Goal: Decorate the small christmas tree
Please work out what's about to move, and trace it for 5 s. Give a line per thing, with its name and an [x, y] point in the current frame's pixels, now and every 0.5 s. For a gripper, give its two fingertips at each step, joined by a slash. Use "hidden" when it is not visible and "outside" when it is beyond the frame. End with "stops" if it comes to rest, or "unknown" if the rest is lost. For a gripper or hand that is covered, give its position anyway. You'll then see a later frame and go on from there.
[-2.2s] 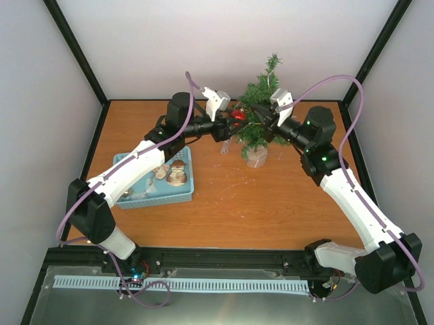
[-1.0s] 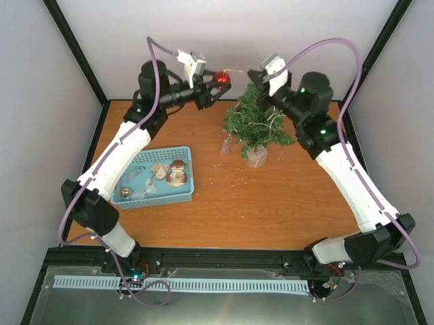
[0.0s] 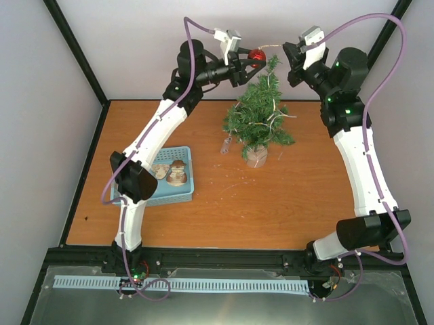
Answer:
red ball ornament: [256, 58] [257, 65] [258, 71] stops
robot's left gripper: [258, 54]/[264, 62] [259, 60]/[265, 68] [260, 68]/[264, 77] stops
robot's right gripper: [284, 46]/[285, 46] [286, 52]/[286, 52] [284, 57]/[285, 57] [284, 50]/[285, 50] [281, 54]/[281, 54] [279, 53]/[279, 52] [280, 52]/[281, 51] stops

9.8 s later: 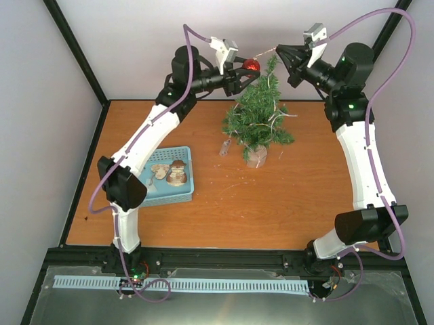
red ball ornament: [251, 67] [248, 67] [247, 67] [247, 70] [246, 74] [214, 80] [199, 100] [195, 106] [193, 107] stops
small Christmas tree with string lights: [258, 116] [258, 116] [258, 116] [258, 116] [258, 116] [258, 116] [258, 116] [258, 116] [258, 116] [255, 117] [247, 118]
robot's left gripper: [252, 63]/[258, 73] [242, 71]/[247, 80] [248, 63]/[253, 72] [252, 64]/[257, 72] [249, 71]/[254, 79] [215, 78]/[223, 84] [200, 94]/[209, 100] [195, 103]/[204, 108] [193, 105]/[202, 111] [190, 105]/[200, 110] [189, 104]/[199, 110]
robot's right gripper: [276, 49]/[277, 49] [270, 59]/[270, 58] [276, 52]/[276, 52] [278, 50]/[279, 50] [273, 64]/[283, 58] [276, 71]/[299, 61] [304, 98]/[322, 101] [293, 130]/[294, 131] [270, 137]/[270, 137] [257, 144]/[257, 144] [248, 148]/[249, 149]

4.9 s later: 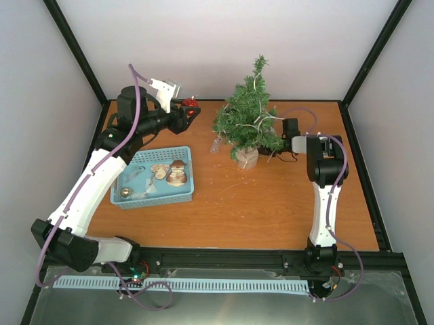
red ball ornament: [189, 107] [189, 107] [189, 110] [190, 116] [196, 105] [205, 76] [212, 74] [220, 73] stops
small Christmas tree with string lights: [248, 118] [241, 122] [233, 129] stops
robot's left gripper: [189, 104]/[199, 110] [188, 104]/[199, 110] [189, 107]/[199, 113] [191, 113]/[200, 120] [198, 97]/[205, 108] [208, 68]/[215, 81] [223, 67]/[228, 81] [224, 67]/[230, 81] stops
robot's right gripper: [248, 148]/[248, 149] [242, 152]/[242, 152] [233, 157]/[234, 157] [245, 144]/[248, 145] [287, 90]/[294, 92] [265, 60]/[271, 56] [241, 57]/[246, 55] [242, 59]/[245, 57] [241, 56]/[242, 55] stops

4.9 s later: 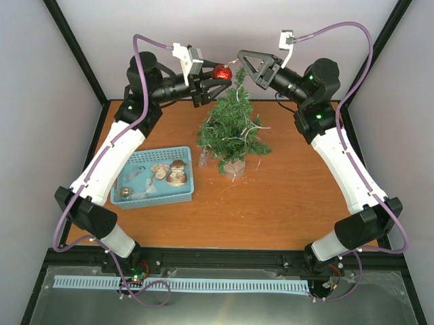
red ball ornament: [222, 74] [225, 75] [227, 77] [228, 78] [229, 78] stops
robot's left gripper: [226, 68]/[231, 82] [228, 69]/[234, 82] [230, 72]/[235, 84] [231, 75]/[237, 87] [231, 73]/[237, 86] [232, 75]/[238, 87] stops
robot's right gripper: [238, 55]/[240, 54] [240, 55]/[240, 55] [244, 58]/[244, 58] [249, 61]/[249, 61] [255, 59]/[255, 59] [252, 61]/[252, 61] [249, 65]/[249, 65] [247, 60]/[247, 60] [245, 56]/[245, 56] [254, 55]/[254, 55] [252, 57]/[253, 57]

